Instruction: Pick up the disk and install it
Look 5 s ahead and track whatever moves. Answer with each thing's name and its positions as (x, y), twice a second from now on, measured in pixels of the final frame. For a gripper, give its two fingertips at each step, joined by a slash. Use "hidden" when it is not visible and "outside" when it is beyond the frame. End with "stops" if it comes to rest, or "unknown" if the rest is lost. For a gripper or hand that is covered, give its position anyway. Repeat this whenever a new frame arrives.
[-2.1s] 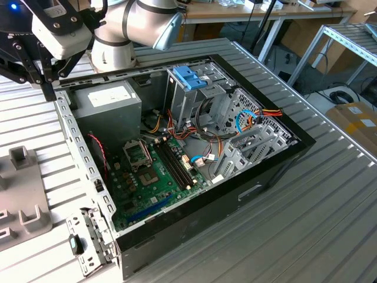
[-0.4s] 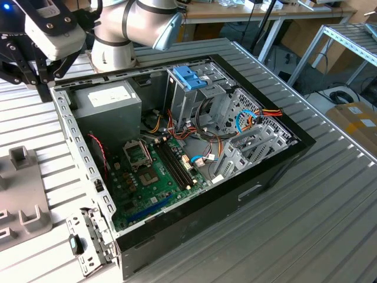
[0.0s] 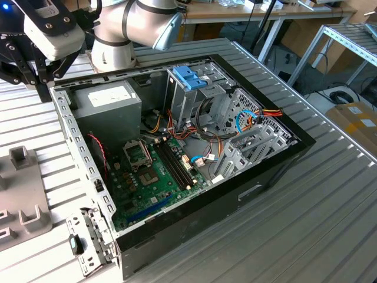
gripper: (49, 101)/(49, 101) (47, 101)/(47, 101) (46, 101)/(46, 101) (45, 102)/(45, 102) (43, 102)/(43, 102) (41, 102)/(41, 102) (39, 103)/(39, 103) (37, 103)/(37, 103) (36, 103)/(36, 103) (35, 104)/(34, 104) (33, 104)/(33, 104)

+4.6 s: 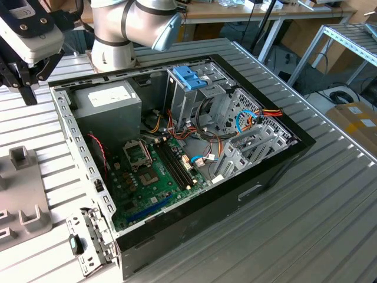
gripper: (34, 104)/(34, 104) (33, 104)/(32, 104) (31, 104)/(31, 104) (26, 105)/(26, 105) (18, 107)/(18, 107) (16, 107)/(16, 107) (15, 108)/(15, 108) (14, 108)/(13, 108) (12, 108)/(12, 108) (11, 108)/(11, 109) (9, 109)/(9, 109)

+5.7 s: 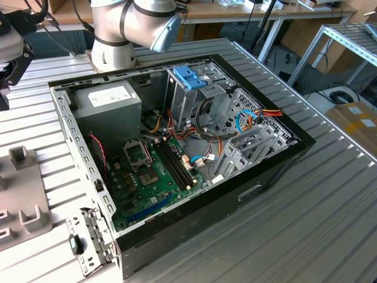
gripper: (6, 109)/(6, 109) (5, 110)/(5, 110) (3, 110)/(3, 110) (1, 111)/(1, 111) outside outside outside outside outside outside outside

